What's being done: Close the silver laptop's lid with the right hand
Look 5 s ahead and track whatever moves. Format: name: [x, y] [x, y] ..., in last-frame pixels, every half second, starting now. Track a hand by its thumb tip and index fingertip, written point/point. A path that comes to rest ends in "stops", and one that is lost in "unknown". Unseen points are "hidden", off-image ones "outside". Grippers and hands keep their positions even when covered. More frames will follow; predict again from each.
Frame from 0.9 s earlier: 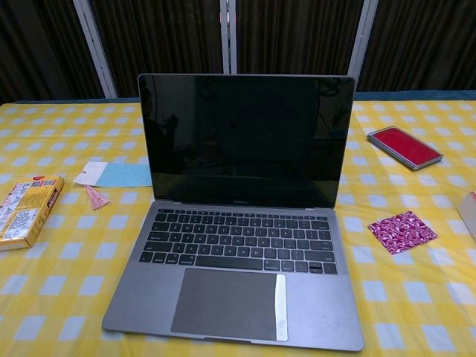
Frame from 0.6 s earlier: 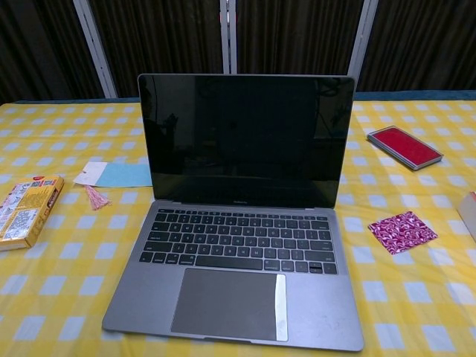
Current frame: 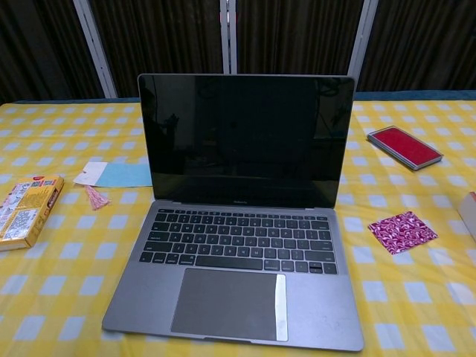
silver laptop: [238, 213] [238, 213] [238, 213] [238, 214] [238, 218] [236, 244] [235, 266] [235, 273] stops
five-fingered robot hand: outside [374, 36]/[318, 38] [340, 53]/[289, 57] [317, 58]/[267, 64] [318, 59]/[260, 75] [318, 104]/[249, 125] [332, 189]/[265, 213] [338, 244]/[279, 269] [342, 284]/[287, 304] [344, 294]/[290, 312] [369, 186]/[304, 193]

